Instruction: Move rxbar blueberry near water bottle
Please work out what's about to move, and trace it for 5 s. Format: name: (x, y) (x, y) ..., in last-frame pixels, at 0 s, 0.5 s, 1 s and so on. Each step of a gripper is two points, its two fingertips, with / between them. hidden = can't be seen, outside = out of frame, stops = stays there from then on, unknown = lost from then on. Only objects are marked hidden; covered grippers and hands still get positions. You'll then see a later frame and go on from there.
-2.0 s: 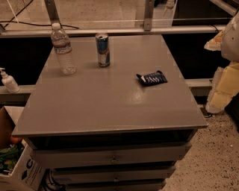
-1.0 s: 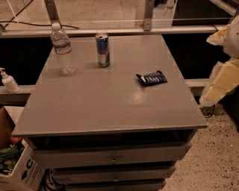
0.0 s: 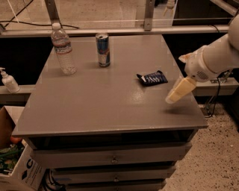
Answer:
robot gripper: (168, 101)/(180, 58) (164, 102)/(175, 63) (163, 98)/(175, 63) (163, 91)/(177, 60) (163, 84)/(178, 58) (162, 82)/(176, 59) (160, 85)/(173, 58) (151, 92)/(165, 58) (147, 91)/(162, 58) (143, 90)/(160, 58) (142, 89)/(156, 62)

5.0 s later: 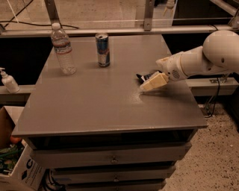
dark blue rxbar snack bar: (152, 79) (152, 78) (152, 78) (144, 73) (131, 68) (119, 65) (112, 66) (97, 65) (89, 66) (85, 68) (83, 68)
robot gripper: (142, 89)/(156, 62) (144, 82)/(152, 68) (145, 79)/(150, 70) (139, 71)/(141, 65) (127, 64)/(129, 60) (115, 61)/(117, 57) (109, 62)/(111, 57) (93, 60)/(95, 56) (85, 62)/(87, 58) (79, 65)/(82, 60) (76, 65)/(79, 60)

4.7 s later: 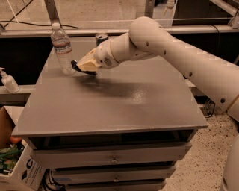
dark blue rxbar snack bar: (84, 69) (82, 68) (81, 68) (81, 68) (85, 72) (87, 75) stops
robot gripper: (78, 66)/(80, 61) (76, 65)/(78, 60) (73, 65)/(76, 59) (73, 66)/(76, 61) (77, 71)/(80, 65) (74, 82)/(83, 60) (76, 88)/(89, 55) (82, 91)/(96, 56) (94, 91)/(109, 56) (102, 83)/(119, 48) (105, 75)/(123, 39)

